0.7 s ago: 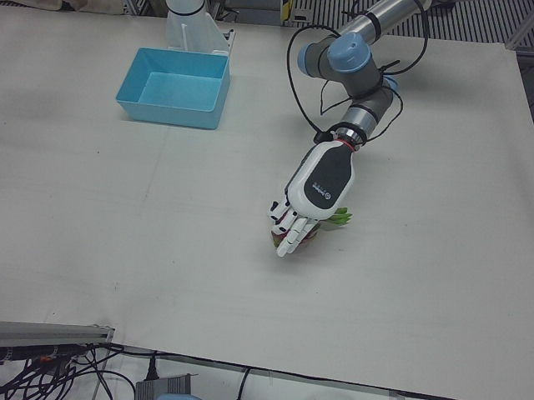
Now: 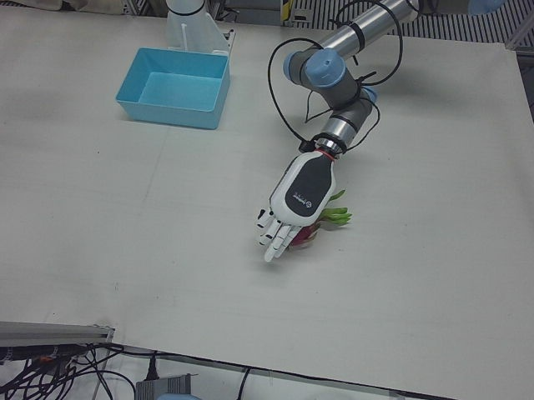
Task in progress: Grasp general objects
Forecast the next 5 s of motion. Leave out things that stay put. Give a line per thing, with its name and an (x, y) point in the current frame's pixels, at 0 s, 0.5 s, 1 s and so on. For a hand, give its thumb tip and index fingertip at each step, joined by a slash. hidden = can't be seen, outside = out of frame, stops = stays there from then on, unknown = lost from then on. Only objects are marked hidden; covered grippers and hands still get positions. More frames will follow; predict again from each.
pink dragon fruit with green leaves: (307, 226) (307, 226) (307, 226) (307, 225) (306, 225) (306, 224) (306, 223) (307, 217) (295, 204) (251, 171) (208, 137)
white five-fingered robot hand: (305, 221)/(268, 260) (302, 222)/(266, 261) (300, 222)/(264, 261) (302, 224)/(266, 264) (307, 225)/(272, 268) (312, 227)/(277, 271) (311, 227)/(278, 266) (311, 227)/(289, 255) (297, 217)/(281, 236) (251, 182)/(230, 199) (204, 146)/(178, 161)

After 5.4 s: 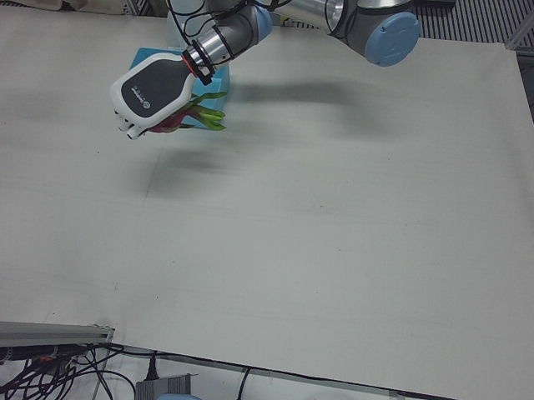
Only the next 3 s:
pink dragon fruit with green leaves: (174, 112) (154, 81) (134, 49) (146, 56) (162, 67) (171, 77) (174, 86)
white five-fingered robot hand: (169, 120)/(139, 133) (147, 86)/(117, 93) (125, 51)/(95, 53) (129, 49)/(91, 52) (136, 51)/(90, 56) (140, 66)/(91, 75) (141, 91)/(94, 104)

